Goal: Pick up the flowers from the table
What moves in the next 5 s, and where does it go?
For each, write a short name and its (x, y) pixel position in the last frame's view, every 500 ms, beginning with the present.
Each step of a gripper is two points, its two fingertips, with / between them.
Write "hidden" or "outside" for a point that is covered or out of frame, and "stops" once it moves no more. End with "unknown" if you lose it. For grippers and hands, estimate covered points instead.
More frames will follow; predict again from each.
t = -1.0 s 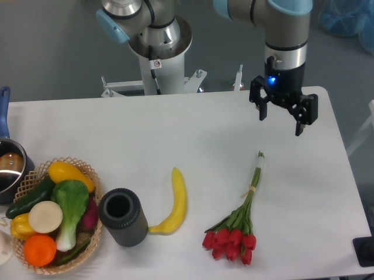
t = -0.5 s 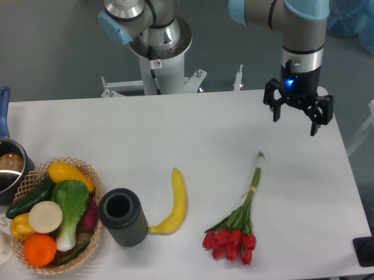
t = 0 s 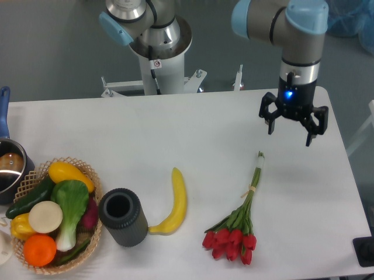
red tulip bouquet: (238, 219) (238, 219) (238, 219) (238, 219) (238, 219) (238, 219) (239, 220) (240, 220) (241, 220) (243, 216) (250, 210)
gripper: (307, 143)/(273, 132) (290, 167)/(258, 155) (277, 191)/(246, 178) (270, 206)/(241, 192) (268, 213)/(238, 199) (260, 216)/(235, 203) (255, 216)/(237, 207) (250, 216)/(238, 210) (251, 214)/(241, 209) (251, 211)/(239, 206) (256, 205)/(243, 198)

